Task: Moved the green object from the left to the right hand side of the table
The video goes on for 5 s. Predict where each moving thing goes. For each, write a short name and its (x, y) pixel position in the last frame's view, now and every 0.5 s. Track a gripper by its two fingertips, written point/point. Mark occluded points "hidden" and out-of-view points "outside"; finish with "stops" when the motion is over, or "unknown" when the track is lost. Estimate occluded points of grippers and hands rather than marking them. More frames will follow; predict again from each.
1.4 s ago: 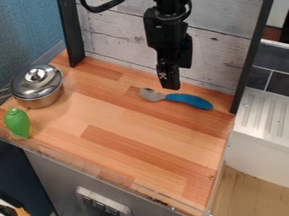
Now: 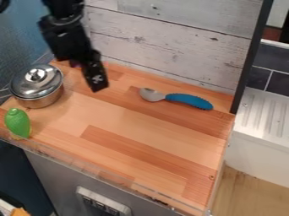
green and yellow toy corn: (18, 124) (18, 124) (18, 124) (18, 124) (20, 124) (24, 122) (33, 104) (96, 92) (153, 104) (180, 118) (181, 123)
black robot gripper: (101, 90)/(98, 78) (65, 93)/(58, 82) (33, 106)/(24, 97) (36, 124)/(24, 114) (38, 132)/(24, 120) (38, 127)/(28, 118) (47, 110)/(37, 101) (107, 98)/(99, 89) (163, 110)/(156, 100) (190, 126)/(183, 115) (191, 135)/(183, 119)

